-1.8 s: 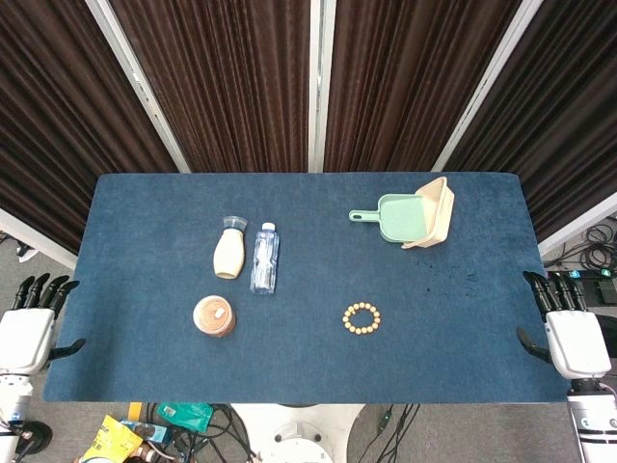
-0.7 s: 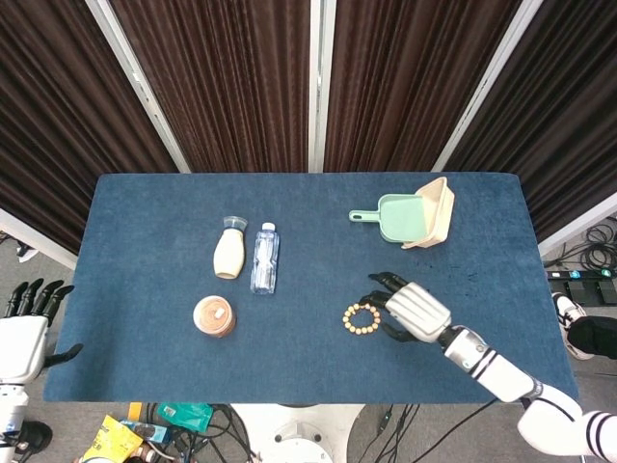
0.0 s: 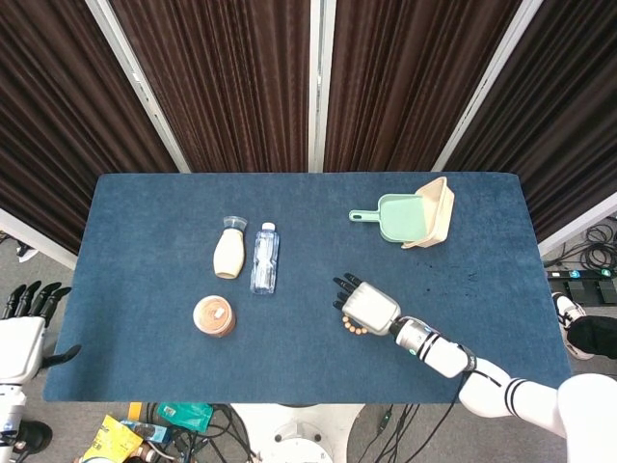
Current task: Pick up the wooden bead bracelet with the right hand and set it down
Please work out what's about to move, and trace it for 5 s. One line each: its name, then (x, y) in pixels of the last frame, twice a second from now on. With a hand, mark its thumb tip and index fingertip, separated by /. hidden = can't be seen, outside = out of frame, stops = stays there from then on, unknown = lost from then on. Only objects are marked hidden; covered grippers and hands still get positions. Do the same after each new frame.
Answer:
wooden bead bracelet: (362, 318) (362, 319) (361, 319) (372, 303) (396, 277) (394, 281) (370, 288) (354, 297) (355, 300) (358, 293) (359, 287)
left robot hand: (80, 346)/(71, 288) (79, 348)/(69, 290) (79, 351)/(69, 293) (80, 350)/(70, 292) (88, 344)/(81, 286) (93, 344)/(86, 286) (93, 347)/(86, 289) (92, 349)/(85, 292) (94, 348)/(88, 291) stops
right robot hand: (353, 318)/(334, 304) (354, 318)/(335, 305) (351, 321)/(332, 308) (366, 306)/(353, 288) (399, 278)/(391, 265) (402, 278)/(389, 278) (393, 274)/(371, 282) (384, 273)/(351, 283) (365, 284)/(347, 282) (367, 278)/(350, 275) (368, 271)/(353, 269)

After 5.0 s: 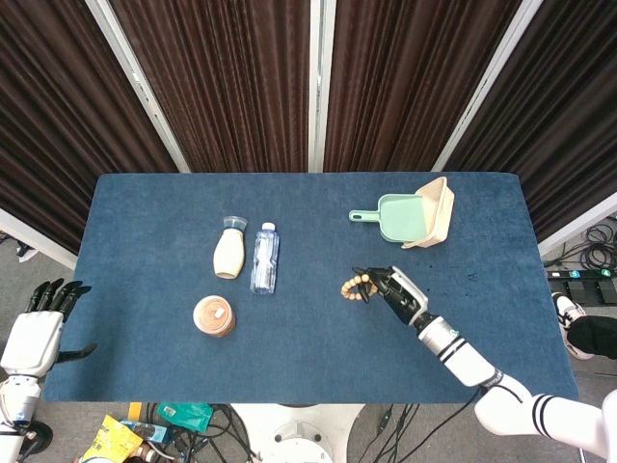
wooden bead bracelet: (359, 287) (350, 276) (358, 274) (365, 272) (368, 273) (369, 275) (370, 276) (370, 276) (370, 276) (366, 277) (364, 279)
right robot hand: (368, 271)/(353, 269) (366, 264)/(347, 275) (383, 261)/(344, 275) (386, 262)/(345, 275) (378, 266)/(348, 277) (378, 269)/(348, 280) (376, 271)/(348, 280) (377, 272)/(349, 280) (379, 273)/(350, 280) (376, 271)/(349, 281) (372, 271)/(349, 280)

